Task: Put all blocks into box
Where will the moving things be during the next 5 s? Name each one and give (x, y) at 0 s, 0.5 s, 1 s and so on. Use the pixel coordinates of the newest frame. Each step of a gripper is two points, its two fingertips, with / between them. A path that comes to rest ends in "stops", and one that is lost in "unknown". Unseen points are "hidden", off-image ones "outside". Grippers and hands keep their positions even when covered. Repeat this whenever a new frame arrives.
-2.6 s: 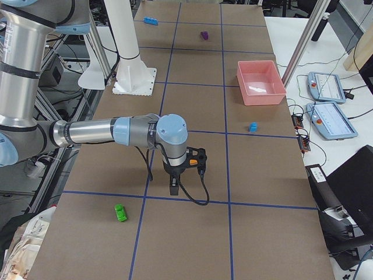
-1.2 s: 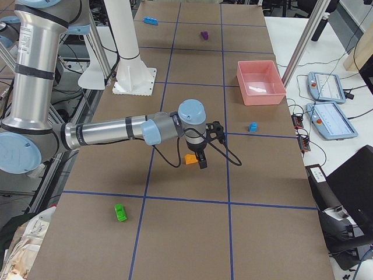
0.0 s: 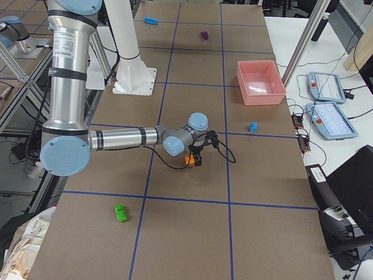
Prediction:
orange block: (191, 159) (192, 159) (198, 151) (209, 137) (227, 117) (248, 94) hidden hidden hidden hidden hidden
robot's left gripper: outside outside outside outside outside outside outside outside outside outside (204, 2)/(197, 5)
robot's right gripper: (192, 150)/(196, 165) (187, 156)/(189, 164) (186, 158)/(187, 163) (197, 143)/(199, 148) (221, 111)/(222, 116) (243, 91)/(245, 95) (254, 85)/(255, 88) (256, 86)/(257, 89) (256, 82)/(258, 90) (255, 78)/(258, 88) (246, 88)/(250, 101)

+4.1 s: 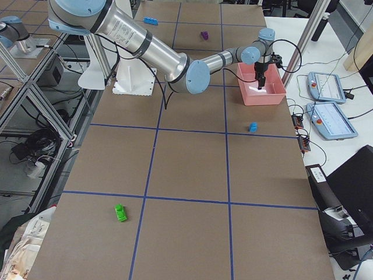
purple block: (205, 35) (205, 35) (205, 35) (205, 35) (205, 35) (205, 35) (205, 35) (205, 34) (205, 34) (212, 37) (227, 43)
robot's left gripper: outside outside (204, 4)/(197, 7) (202, 14)/(194, 16) (207, 25)/(198, 28) (208, 31)/(200, 33) (208, 33)/(200, 35) (207, 35)/(202, 36) (206, 34)/(203, 35) (210, 32)/(209, 33) (225, 35)/(226, 36)
robot's right gripper: (256, 80)/(259, 89) (254, 79)/(257, 90) (242, 92)/(246, 104) (217, 110)/(222, 123) (207, 114)/(212, 128) (207, 114)/(212, 129) (207, 115)/(212, 129) (207, 115)/(212, 129) (207, 115)/(212, 129) (208, 115)/(213, 130) (210, 117)/(215, 131)

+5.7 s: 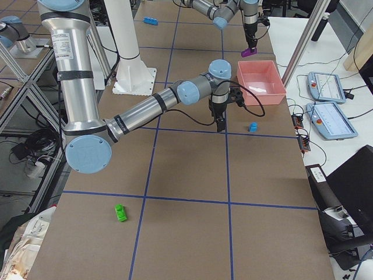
purple block: (249, 52) (248, 61) (248, 70) (248, 74) (248, 74) (248, 74) (248, 74) hidden hidden (248, 74) (248, 74)
small blue block: (253, 127) (253, 127) (253, 127) (253, 127) (253, 127) (253, 127) (255, 124) (261, 114) (264, 96) (258, 82) (251, 85)
robot's left gripper: (251, 52)/(253, 54) (252, 60)/(254, 63) (244, 58)/(248, 66) (232, 48)/(232, 54) (221, 38)/(219, 44) (220, 38)/(218, 44) (220, 38)/(217, 44) (219, 38)/(217, 43) (215, 34)/(212, 40) stops
robot's right gripper: (214, 116)/(220, 131) (219, 117)/(224, 131) (231, 116)/(236, 129) (248, 118)/(254, 131) (252, 119)/(257, 131) (251, 120)/(255, 131) (253, 124)/(254, 129) (263, 110)/(264, 115) (267, 82)/(268, 86) (257, 76)/(257, 80) (252, 75)/(254, 80)

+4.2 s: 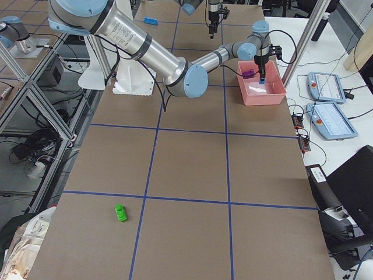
small blue block: (262, 80) (255, 83) (248, 86) stops
robot's left gripper: (215, 34)/(211, 39) (215, 33)/(212, 39) (215, 33)/(212, 39) (208, 28)/(205, 34) (196, 20)/(191, 25) (181, 12)/(177, 17) (172, 9)/(168, 14) (168, 11)/(163, 16) (166, 14)/(160, 19) (162, 16)/(157, 20) (160, 17)/(155, 22)
robot's right gripper: (262, 77)/(263, 81) (254, 76)/(255, 80) (251, 72)/(254, 80) (250, 66)/(252, 76) (242, 80)/(245, 92) (232, 92)/(235, 105) (224, 100)/(228, 114) (219, 107)/(222, 121) stops

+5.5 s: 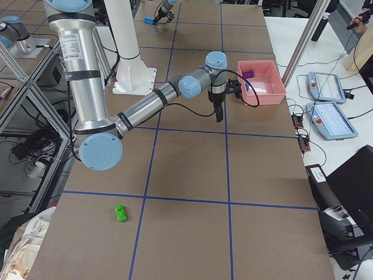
long blue block: (150, 21) (150, 20) (150, 19) (151, 22) (153, 24) (171, 26) (191, 28) (210, 30) (233, 42) (252, 56) (256, 68)
robot's left gripper: (158, 20)/(153, 25) (156, 22)/(153, 24) (154, 20)/(152, 21) (152, 19)/(150, 21) (160, 24)/(159, 26) (181, 23)/(181, 24) (199, 22)/(199, 22) (219, 25)/(220, 26) (245, 38)/(247, 40) (256, 49)/(259, 51) (253, 57)/(256, 60)
robot's right gripper: (216, 108)/(219, 121) (215, 107)/(219, 120) (215, 105)/(218, 119) (216, 106)/(219, 119) (216, 106)/(219, 120) (216, 108)/(219, 121) (214, 111)/(217, 125) (212, 115)/(214, 129) stops

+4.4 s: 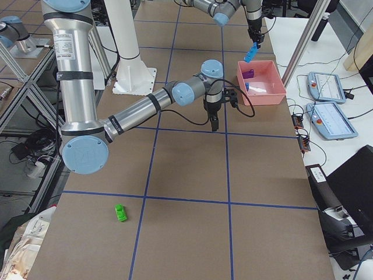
long blue block: (251, 52) (255, 65) (258, 78) (260, 83) stops
robot's left gripper: (255, 47)/(258, 49) (255, 56)/(258, 58) (249, 57)/(256, 63) (241, 52)/(245, 59) (221, 36)/(219, 44) (216, 26)/(211, 33) (217, 16)/(211, 22) (218, 14)/(212, 19) stops
robot's right gripper: (211, 116)/(214, 130) (211, 116)/(214, 130) (211, 117)/(215, 131) (209, 126)/(213, 140) (191, 146)/(196, 163) (160, 167)/(164, 186) (134, 180)/(130, 199) (125, 197)/(114, 215) (120, 202)/(106, 220) (124, 202)/(113, 220) (124, 204)/(114, 222)

